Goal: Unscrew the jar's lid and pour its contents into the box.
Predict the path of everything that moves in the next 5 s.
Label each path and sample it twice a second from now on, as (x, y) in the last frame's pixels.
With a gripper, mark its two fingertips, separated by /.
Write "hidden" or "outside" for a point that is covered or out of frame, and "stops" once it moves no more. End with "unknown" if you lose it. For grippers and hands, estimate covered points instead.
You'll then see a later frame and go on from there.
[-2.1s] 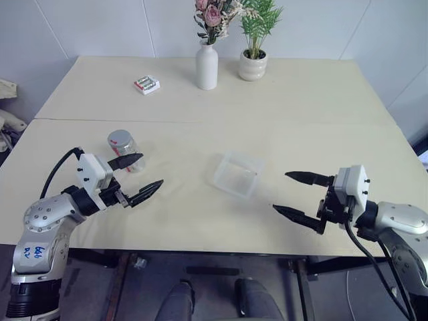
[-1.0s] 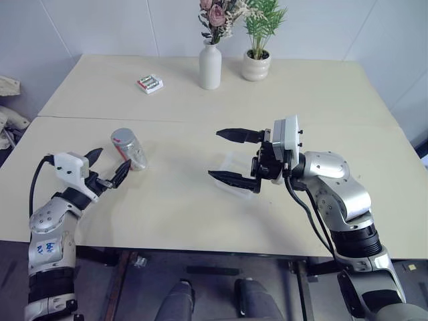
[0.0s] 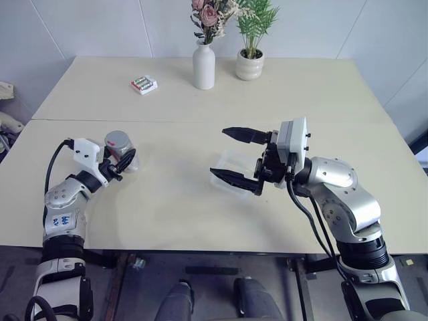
silver jar with red stripe: (124, 153) (180, 160) (203, 164) (204, 163) (207, 169) (214, 183) (213, 187) (207, 185) (204, 184) (207, 183) (207, 181)
gray lid with red mark: (116, 140) (176, 146) (201, 148) (203, 147) (206, 153) (214, 167) (213, 171) (206, 170) (203, 168) (207, 167) (205, 165)
left gripper: (112, 144)/(136, 148) (173, 147)/(192, 160) (200, 148)/(213, 167) (202, 148)/(214, 167) (207, 153)/(218, 174) (215, 165)/(225, 189) (214, 169)/(224, 194) (208, 168)/(218, 192) (205, 167)/(215, 190) (209, 167)/(219, 189) (208, 164)/(218, 187)
right gripper: (221, 131)/(209, 169) (209, 128)/(195, 163) (202, 130)/(184, 160) (204, 130)/(187, 154) (202, 139)/(193, 161) (204, 154)/(205, 179) (206, 158)/(210, 184) (211, 152)/(213, 183) (211, 146)/(208, 178) (194, 149)/(187, 181) (200, 146)/(194, 177)

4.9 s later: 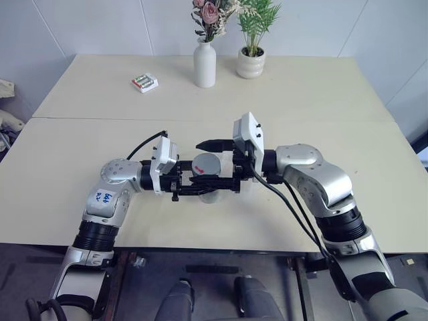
right gripper: (195, 147)/(189, 179) (217, 140)/(211, 171) (241, 136)/(234, 162) (215, 140)/(210, 172) (197, 145)/(191, 179) (201, 141)/(194, 174) (219, 135)/(212, 167) (221, 126)/(216, 158) (197, 142)/(191, 174) (194, 144)/(187, 176) (198, 146)/(192, 178)

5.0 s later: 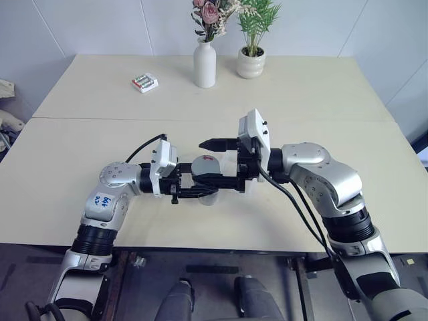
right gripper: (198, 146)/(192, 178) (207, 144)/(201, 177) (217, 143)/(211, 174) (232, 142)/(225, 172) (234, 145)/(229, 175) (219, 141)/(214, 173) (207, 146)/(202, 179) (195, 152)/(191, 185) (194, 155)/(191, 180) (195, 134)/(191, 159) (196, 135)/(191, 160)

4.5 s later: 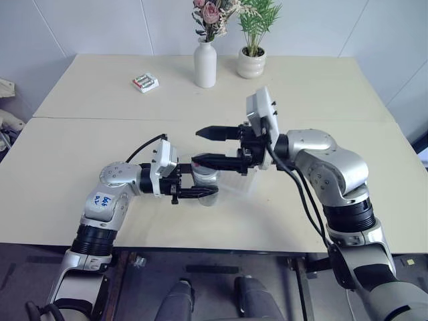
silver jar with red stripe: (206, 183) (206, 183) (205, 184) (205, 184) (205, 184) (205, 184) (205, 182) (202, 179) (200, 174) (200, 171) (197, 152)
gray lid with red mark: (204, 165) (204, 166) (203, 166) (203, 166) (203, 166) (203, 164) (215, 155) (289, 141) (322, 155) (316, 170) (314, 171)
left gripper: (207, 168)/(219, 190) (206, 168)/(218, 190) (206, 169)/(218, 191) (206, 169)/(217, 191) (206, 169)/(217, 191) (206, 169)/(217, 191) (205, 168)/(217, 190) (203, 166)/(214, 187) (201, 161)/(213, 181) (201, 157)/(213, 177) (198, 139)/(210, 158)
right gripper: (195, 134)/(191, 159) (196, 135)/(191, 160) (197, 137)/(191, 161) (198, 142)/(192, 166) (196, 149)/(191, 173) (193, 152)/(189, 175) (205, 145)/(199, 164) (286, 133)/(273, 145) (323, 146)/(305, 154) (322, 160)/(299, 167) (314, 132)/(296, 156)

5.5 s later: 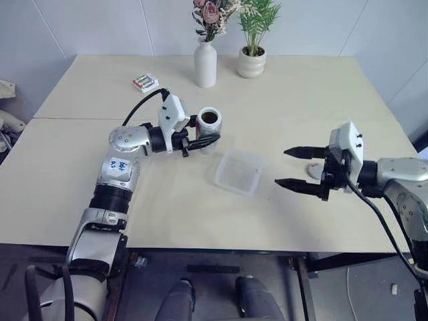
silver jar with red stripe: (209, 130) (233, 104) (241, 110) (246, 126) (247, 116) (220, 114) (198, 117) (209, 88) (234, 108) (244, 112) (218, 114)
left gripper: (207, 119)/(221, 136) (231, 101)/(245, 98) (237, 110)/(255, 108) (248, 127)/(259, 132) (247, 117)/(262, 118) (216, 110)/(233, 111) (193, 108)/(211, 116) (201, 84)/(218, 78) (233, 106)/(248, 110) (243, 109)/(256, 116) (214, 109)/(230, 115)
right gripper: (283, 152)/(274, 181) (281, 161)/(269, 187) (283, 158)/(267, 181) (277, 151)/(260, 171) (269, 148)/(253, 169) (273, 154)/(259, 176) (278, 159)/(265, 184) (281, 162)/(267, 187) (281, 158)/(265, 181) (280, 154)/(263, 177) (275, 148)/(259, 174)

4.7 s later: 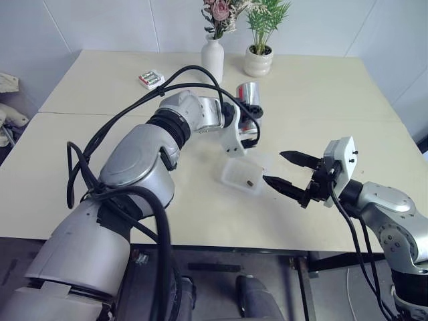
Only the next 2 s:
silver jar with red stripe: (249, 109) (197, 118) (144, 126) (121, 131) (115, 133)
left gripper: (249, 105)/(263, 112) (191, 112)/(208, 117) (133, 118)/(153, 123) (110, 122)/(131, 124) (97, 124)/(125, 125)
right gripper: (280, 153)/(262, 176) (271, 145)/(257, 173) (263, 137)/(251, 169) (255, 135)/(244, 170) (256, 135)/(244, 170)

